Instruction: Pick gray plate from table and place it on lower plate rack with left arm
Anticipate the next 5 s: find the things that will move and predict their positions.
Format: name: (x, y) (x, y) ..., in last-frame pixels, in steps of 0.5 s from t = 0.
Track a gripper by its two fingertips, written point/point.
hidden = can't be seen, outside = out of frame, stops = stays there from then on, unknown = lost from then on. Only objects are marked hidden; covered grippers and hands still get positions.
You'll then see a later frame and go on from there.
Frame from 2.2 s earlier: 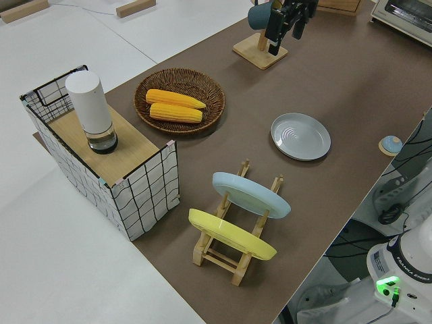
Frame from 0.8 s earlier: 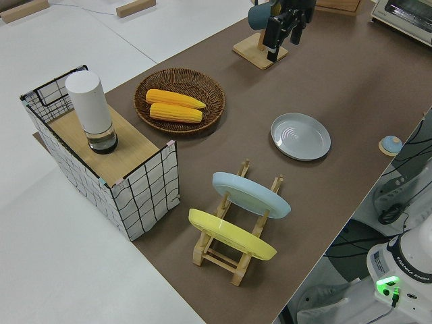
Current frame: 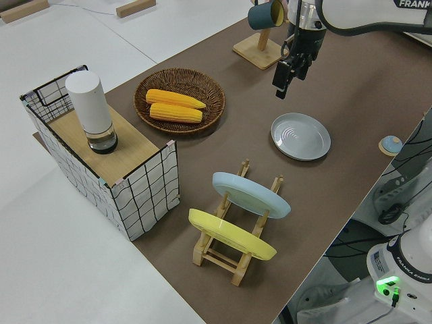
gray plate: (301, 136) (301, 136) (301, 136) (301, 136) (301, 136) (300, 137) (299, 138) (297, 131) (296, 110) (303, 85) (302, 82)
robot's left gripper: (299, 79)/(280, 97) (295, 103)/(278, 120) (294, 122)/(278, 141) (295, 138)/(280, 156) (292, 145)/(277, 164) (288, 152)/(279, 164) (283, 155)/(283, 156) (282, 152)/(281, 152) (280, 121)/(280, 121) (286, 90)/(286, 90) (290, 87)/(290, 87)

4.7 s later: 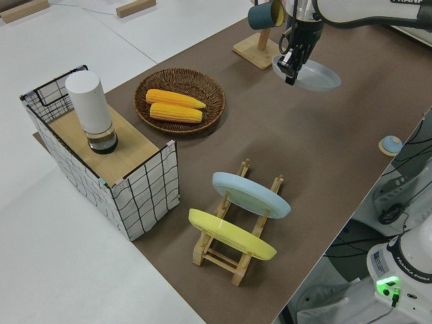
gray plate: (306, 74) (299, 90) (291, 106) (286, 118) (281, 128) (279, 141) (276, 151) (272, 157) (267, 164) stops
robot's left gripper: (290, 83)/(289, 83) (286, 95)/(285, 96) (280, 104)/(280, 104) (274, 111)/(274, 110) (272, 113)/(272, 113) (270, 123)/(270, 123) (274, 138)/(274, 138) (269, 145)/(269, 145) (265, 149)/(265, 149) (266, 150)/(263, 147) (266, 146)/(263, 142)

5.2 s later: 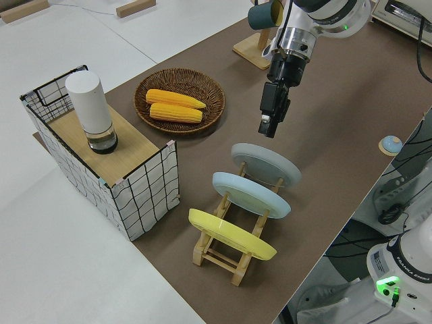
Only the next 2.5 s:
robot's left gripper: (268, 138)/(263, 134) (278, 107)/(270, 109) (286, 85)/(277, 94) (286, 68)/(274, 81) (288, 41)/(270, 58) (287, 32)/(268, 47)

